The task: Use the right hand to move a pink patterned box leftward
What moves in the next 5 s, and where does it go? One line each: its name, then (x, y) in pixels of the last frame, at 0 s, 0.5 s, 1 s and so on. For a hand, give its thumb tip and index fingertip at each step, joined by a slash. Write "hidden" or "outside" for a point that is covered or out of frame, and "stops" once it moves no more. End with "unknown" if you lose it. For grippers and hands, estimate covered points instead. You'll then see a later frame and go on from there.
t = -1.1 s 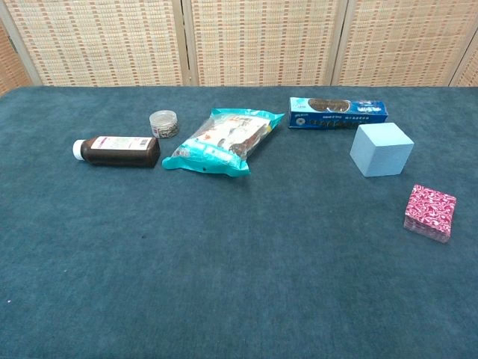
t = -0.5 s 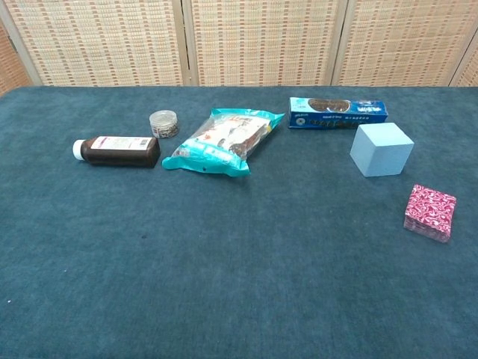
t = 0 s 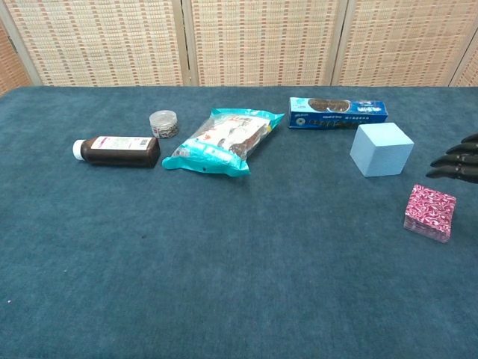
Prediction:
pink patterned card stack: (430, 209) (430, 209) (430, 209) (432, 209) (434, 210) (434, 204) (389, 213) (335, 217) stops
right robot hand: (477, 218)/(426, 176) (468, 228)/(404, 190) (457, 226)/(399, 195) (453, 224)/(403, 197) (453, 226)/(408, 201) (450, 221)/(406, 196) (411, 224)/(361, 196) (355, 224)/(301, 192) (415, 216)/(346, 176) (477, 229)/(402, 188) (457, 233)/(394, 202)

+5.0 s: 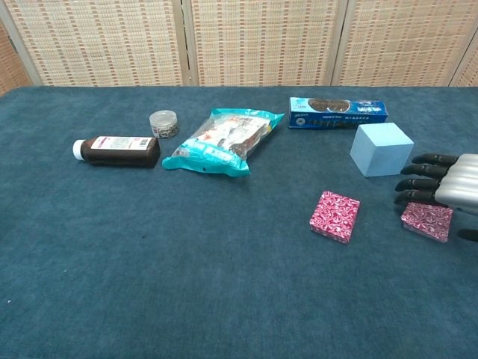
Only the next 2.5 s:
pink patterned card stack: (429, 214) (429, 214) (431, 214) (427, 223) (420, 268) (413, 283)
right robot hand: (457, 233)/(394, 202) (448, 233)/(400, 209) (449, 231)/(403, 210) (447, 238)/(397, 214) (446, 281)/(380, 250) (446, 291)/(358, 243)

